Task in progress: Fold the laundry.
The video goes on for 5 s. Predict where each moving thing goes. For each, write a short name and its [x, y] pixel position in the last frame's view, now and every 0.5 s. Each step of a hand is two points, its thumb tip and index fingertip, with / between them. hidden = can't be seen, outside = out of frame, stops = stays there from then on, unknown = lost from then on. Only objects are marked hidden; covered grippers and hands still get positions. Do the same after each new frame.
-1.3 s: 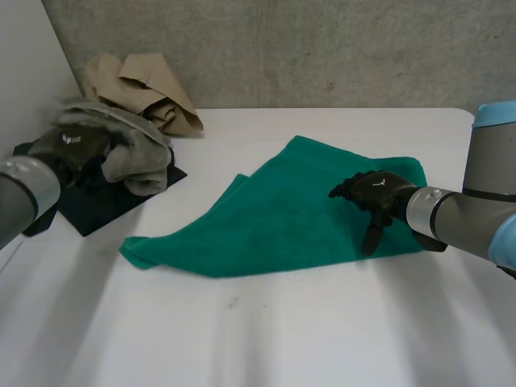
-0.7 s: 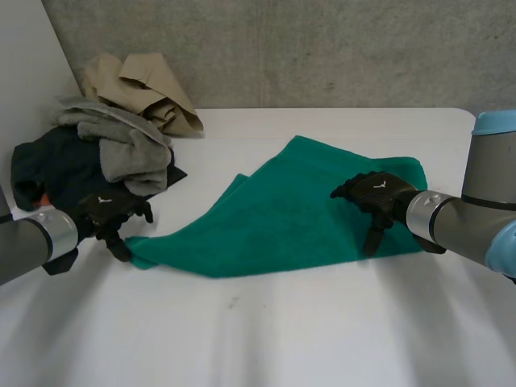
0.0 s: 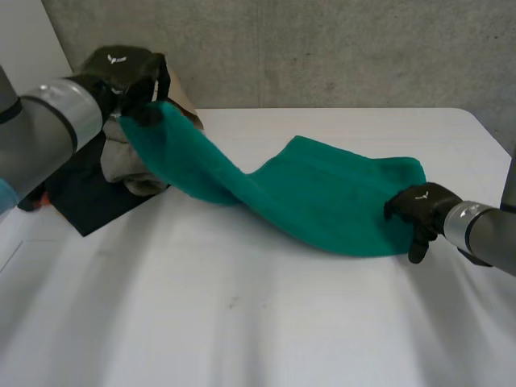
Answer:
green towel: [297, 187] [274, 203] [250, 219] [240, 214] [241, 164] [257, 48] [290, 150] [313, 220] [295, 164] [278, 109] [295, 175]
left robot hand: [156, 119]/[161, 100] [161, 82]/[166, 63] [166, 45]/[170, 25] outside outside outside outside [168, 257]/[184, 239] [164, 173]/[176, 155] [159, 88]/[167, 72] [164, 157]/[178, 139]
right robot hand: [415, 259]/[387, 216] [349, 302]/[319, 250] [283, 345]/[252, 284] [279, 292]/[258, 245] [309, 198]/[303, 175] outside outside [475, 258]/[463, 242] [473, 185]/[463, 168] [470, 111]/[464, 94] [476, 169]/[464, 154]

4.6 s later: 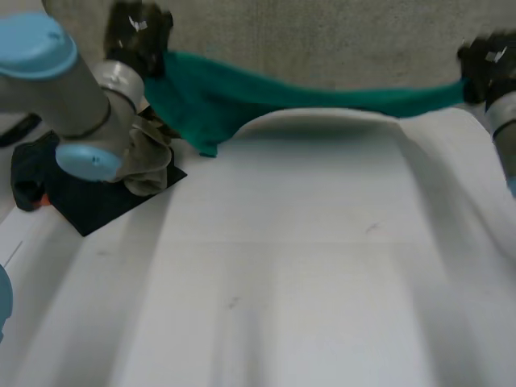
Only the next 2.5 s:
green towel: [274, 98] [300, 194] [317, 207] [318, 97] [309, 48] [315, 167]
left robot hand: [158, 71]/[165, 55] [166, 179]/[181, 161] [171, 244]/[191, 224] outside [142, 15]/[148, 2] [163, 180]/[176, 163]
right robot hand: [470, 97]/[464, 79] [477, 187]/[465, 172] [481, 242]/[465, 228] outside [502, 40]/[499, 23] [493, 190]/[482, 170]

